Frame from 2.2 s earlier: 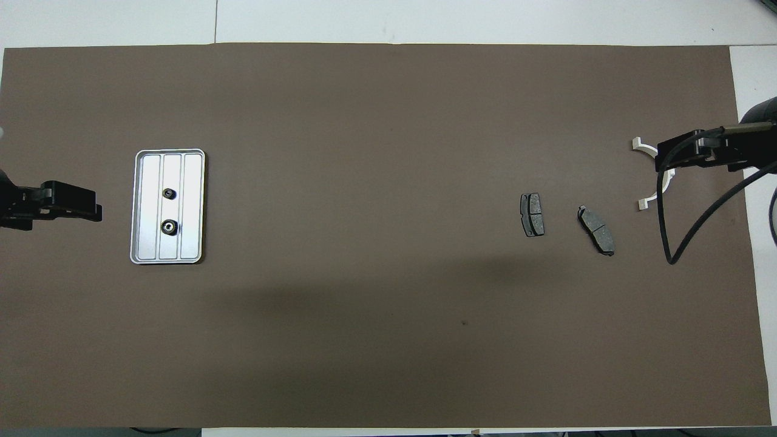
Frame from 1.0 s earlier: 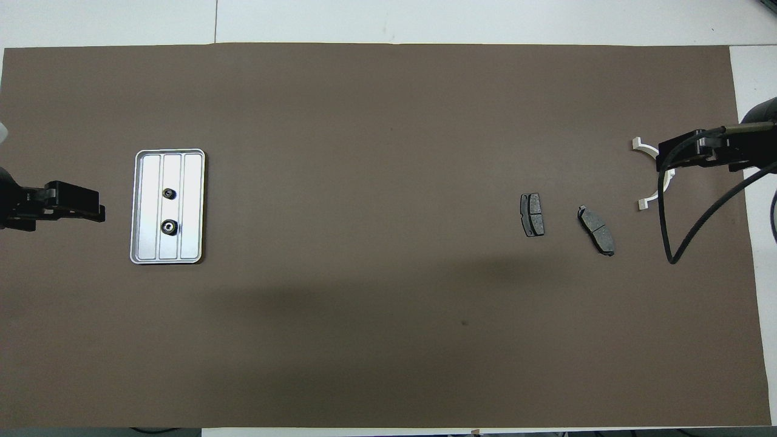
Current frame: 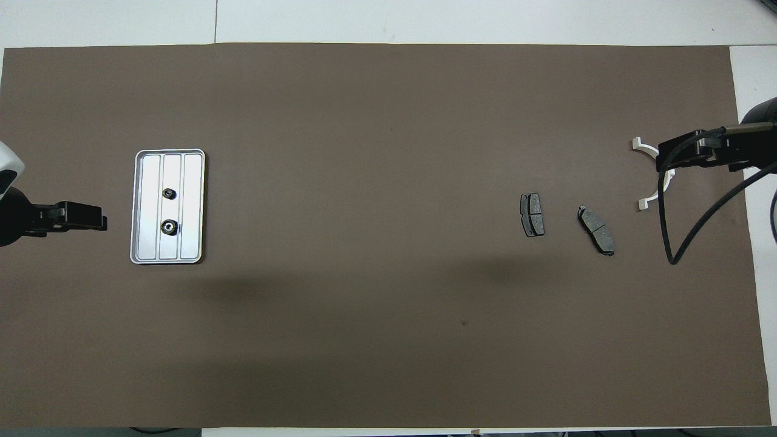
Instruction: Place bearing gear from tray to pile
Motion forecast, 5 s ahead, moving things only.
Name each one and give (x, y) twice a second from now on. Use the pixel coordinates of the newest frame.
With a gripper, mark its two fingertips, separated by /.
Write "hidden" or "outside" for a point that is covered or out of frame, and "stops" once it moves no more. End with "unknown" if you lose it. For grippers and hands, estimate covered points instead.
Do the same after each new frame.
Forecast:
robot's left gripper: (99, 222)/(42, 229) (140, 228)/(90, 233) (155, 227)/(107, 230) (159, 225)/(113, 228) (167, 222)/(122, 224) (175, 221)/(132, 223) (182, 230)/(140, 232) (188, 231)/(146, 232) (188, 228)/(147, 229) (188, 227)/(150, 229) (175, 225)/(157, 226)

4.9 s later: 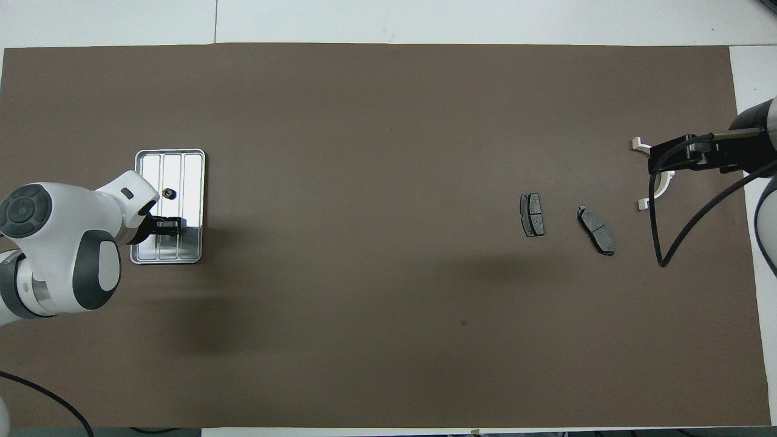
larger black bearing gear: (169, 227) (170, 225) (183, 211) (279, 209) hidden hidden hidden hidden (345, 215) stops
robot's left gripper: (177, 226)/(156, 226) (174, 225)/(158, 225) (184, 213)/(168, 213) (268, 214)/(252, 217) (347, 210)/(332, 214) (353, 209)/(338, 214) (356, 209)/(331, 216) (330, 191)/(293, 201) (247, 170)/(209, 176) (216, 168)/(176, 173) (177, 175)/(141, 178)
robot's right gripper: (722, 164)/(654, 166) (712, 160)/(646, 162) (665, 161)/(607, 163) (636, 158)/(582, 156) (603, 147)/(555, 143) (588, 145)/(541, 139) (572, 148)/(527, 142) (525, 162)/(481, 156) (477, 190)/(432, 184) (446, 217)/(401, 210) (408, 230)/(363, 217)

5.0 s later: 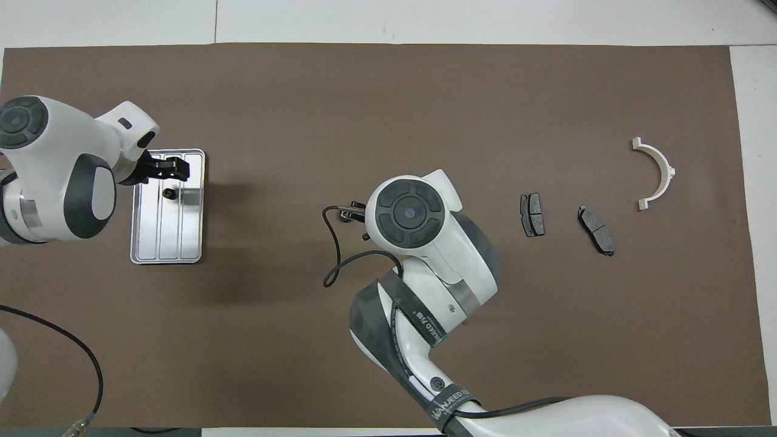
smaller black bearing gear: (169, 193) (169, 193) (169, 193) hidden (167, 190) (162, 183) (165, 179) (185, 178) (225, 179) (289, 189) (341, 197)
robot's left gripper: (179, 175)/(143, 177) (175, 184)/(140, 186) (183, 193)/(149, 195) (184, 198)/(154, 199) (175, 196)/(165, 197) (168, 188)/(158, 188) (164, 185)/(154, 185) (189, 183)/(179, 183) (209, 182)/(198, 183) (272, 192)/(262, 194) (338, 208)/(328, 211)
robot's right gripper: (411, 229)/(366, 216) (367, 234)/(327, 220) (361, 242)/(321, 229) (373, 229)/(337, 211) (369, 231)/(336, 214) (365, 226)/(335, 211) (357, 219)/(343, 212) (357, 219)/(344, 212) (391, 198)/(375, 192) (476, 152)/(457, 150) (547, 132)/(529, 133)

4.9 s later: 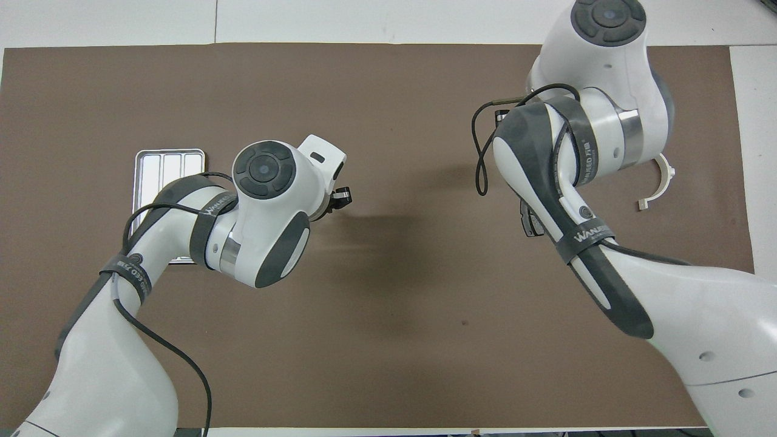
smaller black bearing gear: (341, 197) hidden hidden hidden hidden hidden (376, 183) (376, 183) (376, 183) hidden hidden
robot's left gripper: (326, 206)/(316, 209) (377, 209)/(367, 211) (378, 197)/(368, 200) (382, 185)/(372, 187) (384, 183)/(374, 186) (381, 186)/(372, 188) (385, 177)/(348, 186) (281, 140)/(236, 148) (163, 135)/(116, 141) (139, 151)/(92, 154) (137, 159)/(91, 161)
robot's right gripper: (535, 135)/(517, 136) (578, 135)/(561, 138) (586, 136)/(571, 139) (589, 137)/(574, 140) (592, 137)/(570, 140) (597, 132)/(556, 139) (588, 132)/(543, 140) (541, 151)/(493, 148) (459, 189)/(414, 173) (414, 211)/(375, 191) (397, 204)/(360, 184)

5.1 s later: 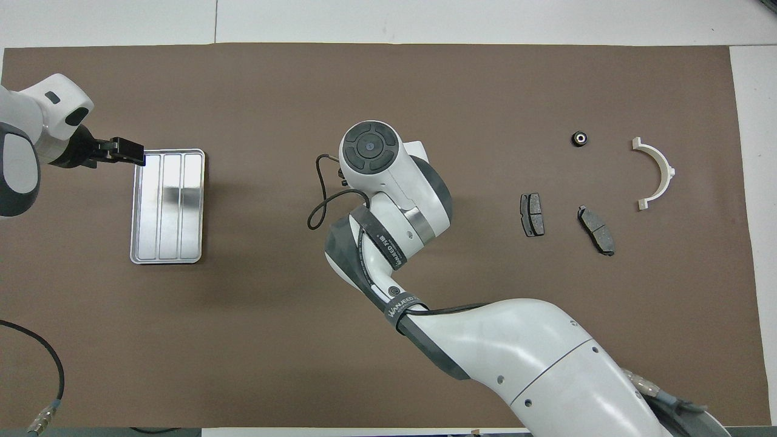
robot's left gripper: (139, 159)/(93, 161) (141, 157)/(93, 158) (119, 196)/(68, 198) (71, 203)/(10, 207) (48, 184)/outside (42, 181)/outside (50, 187)/outside (49, 176)/outside (52, 168)/outside (52, 167)/outside (57, 173)/outside
robot's right gripper: (397, 202)/(360, 182) (398, 202)/(363, 184) (387, 193)/(374, 186) (385, 191)/(377, 187) (389, 188)/(382, 184) (403, 179)/(395, 175) (458, 149)/(449, 147) (525, 131)/(515, 130) (547, 143)/(538, 142) (551, 152)/(542, 151) (551, 154)/(543, 153)

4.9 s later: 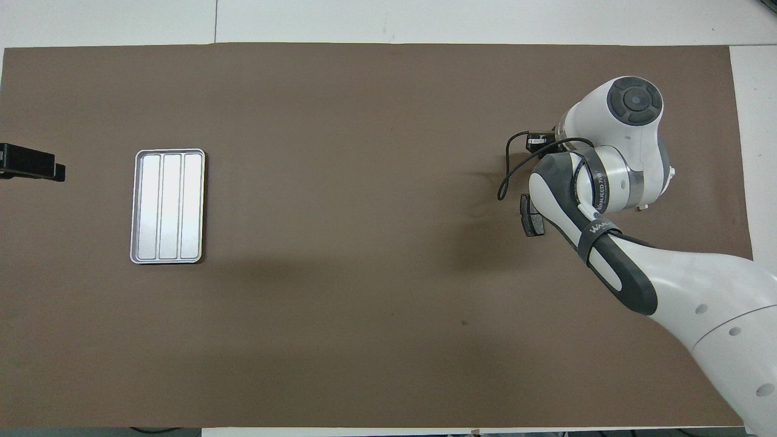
robot's left gripper: (56, 172)/outside (58, 174)/outside (56, 175)/outside (57, 175)/outside (57, 175)/outside (57, 175)/outside (57, 175)/outside (59, 181)/outside (77, 201)/(13, 200) (98, 204)/(34, 201) (99, 206)/(35, 203)
robot's right gripper: (551, 154)/(543, 153) (558, 154)/(536, 152) (578, 146)/(533, 142) (578, 144)/(533, 140) (591, 141)/(544, 143) (661, 166)/(601, 167) (713, 204)/(642, 208) (713, 208)/(642, 211) (709, 200)/(639, 201) (716, 196)/(646, 196) (716, 194)/(645, 194)

